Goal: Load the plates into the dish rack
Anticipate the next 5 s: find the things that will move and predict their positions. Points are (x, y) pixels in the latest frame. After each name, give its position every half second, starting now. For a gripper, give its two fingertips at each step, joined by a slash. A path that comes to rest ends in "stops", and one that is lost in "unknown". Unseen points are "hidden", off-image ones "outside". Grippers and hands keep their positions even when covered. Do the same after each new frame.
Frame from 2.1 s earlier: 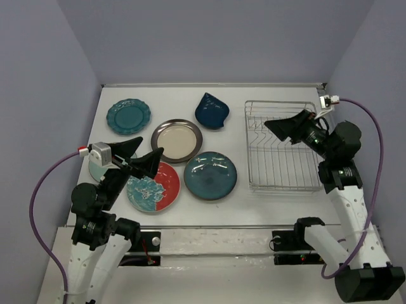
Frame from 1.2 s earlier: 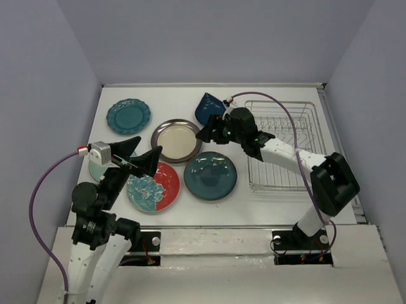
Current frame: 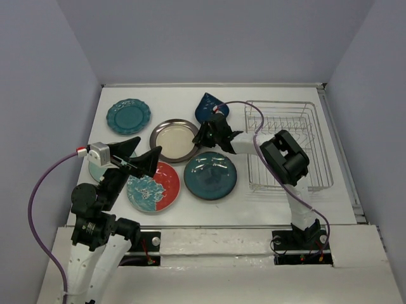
cream plate with metallic rim: (175, 141) (176, 140) (222, 112) (275, 96) (288, 107) (304, 105) (325, 106) (318, 112) (312, 122) stops
robot's left gripper: (140, 136)/(160, 145) (140, 136)/(160, 145) (137, 139)/(157, 149) (136, 145)/(155, 158) (135, 147)/(154, 160) (134, 147)/(153, 160) (132, 149)/(150, 163) (131, 150)/(150, 163) (131, 150)/(150, 163) (131, 150)/(150, 163) (137, 146)/(156, 157)
robot's right gripper: (193, 141)/(196, 142) (195, 136)/(195, 136) (224, 104)/(224, 104) (308, 96)/(308, 96) (302, 102)/(303, 102) (325, 91)/(325, 91) (343, 96)/(344, 96) (337, 101)/(337, 101) (330, 112)/(330, 112) (319, 115)/(330, 116) (317, 88)/(337, 95)

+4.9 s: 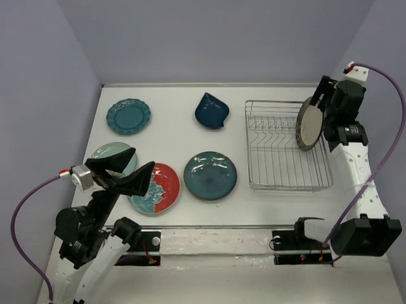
red plate with teal flower: (154, 188) (154, 188) (154, 188) (153, 188) (152, 190) (151, 193) (166, 171) (214, 101) (301, 92) (305, 106) (305, 116)
robot's left gripper: (134, 147)/(153, 160) (134, 141)/(155, 144) (121, 141)/(142, 137) (121, 141)/(143, 137) (122, 140)/(143, 137) (121, 141)/(143, 138) (118, 142)/(140, 139) (117, 143)/(139, 141) (121, 146)/(141, 147) (123, 148)/(143, 151) (123, 148)/(143, 151)
robot's right gripper: (321, 92)/(341, 98) (221, 118)/(226, 117) (168, 149)/(176, 145) (166, 168)/(173, 165) (162, 176)/(166, 175) (165, 180)/(165, 180) (165, 163)/(165, 163) (235, 98)/(235, 98) (318, 89)/(319, 89) (320, 100)/(321, 100) (317, 106)/(318, 106)

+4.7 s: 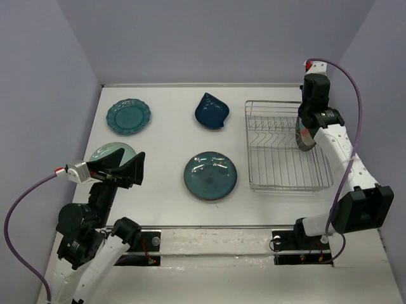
red plate with teal flower: (307, 111) (304, 119) (303, 124) stops
dark teal round plate: (210, 175) (210, 175) (210, 175) (210, 175) (212, 175) (211, 171) (201, 163) (205, 158) (222, 147) (263, 118) (296, 106)
robot's left gripper: (123, 148)/(143, 151) (123, 148)/(143, 151) (145, 143)/(164, 143) (172, 174)/(185, 170) (181, 178)/(192, 174) (191, 167)/(191, 167) (178, 157)/(178, 157) (183, 155)/(183, 155) (170, 143)/(184, 144) (154, 146)/(174, 150) (153, 151)/(172, 158)
robot's right gripper: (321, 99)/(322, 99) (312, 114)/(313, 114) (301, 117)/(316, 120) (296, 115)/(317, 122) (272, 129)/(288, 134) (255, 139)/(267, 139) (230, 153)/(240, 150) (222, 157)/(229, 156) (227, 154)/(227, 154) (287, 115)/(288, 115) (312, 99)/(313, 99)

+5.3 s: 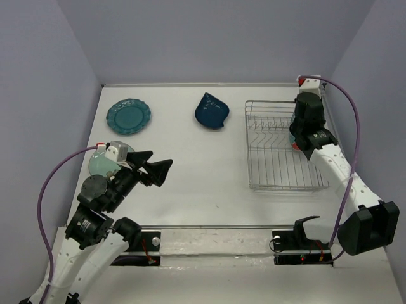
dark teal round plate: (299, 113) (296, 122) stops
navy leaf-shaped plate: (211, 112) (211, 112) (211, 112) (211, 112) (211, 112) (211, 112) (213, 110) (209, 114) (201, 130) (205, 145) (211, 146)
robot's left gripper: (153, 151)/(172, 159) (152, 151)/(171, 159) (152, 151)/(171, 158) (159, 151)/(178, 155) (179, 152)/(194, 149) (189, 123)/(203, 118) (192, 114)/(201, 112) (197, 112)/(197, 112) (185, 127)/(185, 127) (187, 147)/(188, 147) (187, 148)/(193, 147)
robot's right gripper: (319, 107)/(320, 107) (309, 121)/(310, 121) (306, 130)/(308, 130) (294, 126)/(313, 133) (289, 119)/(307, 126) (266, 142)/(281, 144) (263, 147)/(276, 147) (259, 148)/(272, 149) (240, 149)/(251, 149) (215, 151)/(227, 151) (213, 148)/(215, 148)

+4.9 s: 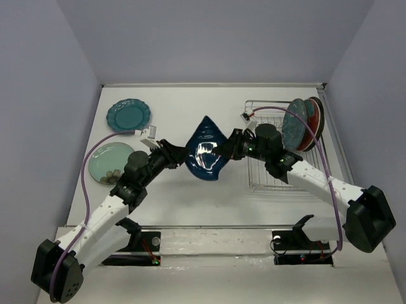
navy leaf-shaped plate: (207, 149) (241, 125) (275, 118) (284, 121) (281, 123) (278, 124) stops
robot's left gripper: (187, 148)/(191, 148) (180, 143)/(194, 143) (182, 147)/(197, 149) (182, 148)/(198, 150) (182, 149)/(198, 151) (182, 149)/(198, 151) (180, 150)/(197, 149) (170, 134)/(185, 127) (127, 121)/(137, 106) (110, 132)/(121, 117) (112, 133)/(122, 119)
robot's right gripper: (213, 148)/(215, 148) (244, 128)/(248, 128) (293, 110)/(297, 110) (293, 118)/(297, 118) (288, 117)/(291, 116) (283, 123)/(287, 123) (279, 116)/(298, 119) (266, 128)/(283, 132) (253, 133)/(266, 134) stops

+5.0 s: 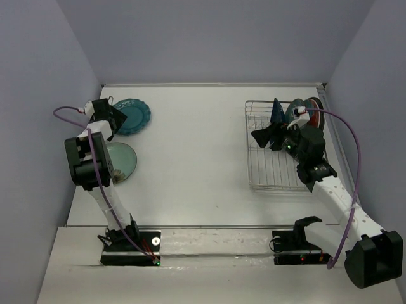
teal scalloped plate: (128, 117) (131, 113) (133, 114) (141, 119) (152, 110) (178, 121) (190, 143) (187, 153) (211, 134) (263, 116) (278, 118)
robot's left gripper: (112, 133)/(122, 119) (117, 129)/(120, 123) (121, 126)/(122, 123) (126, 120)/(126, 120) (133, 116)/(133, 116) (153, 120)/(153, 120) (166, 127)/(166, 127) (166, 125)/(166, 125) (133, 114)/(150, 114) (139, 137)/(159, 137) (144, 138)/(164, 140)
robot's right gripper: (252, 132)/(265, 132) (251, 133)/(263, 133) (250, 134)/(262, 134) (245, 136)/(256, 135) (225, 136)/(236, 134) (213, 128)/(223, 129) (206, 131)/(210, 132) (198, 146)/(198, 146) (225, 130)/(226, 130) (273, 114)/(276, 114) (288, 114)/(291, 114)

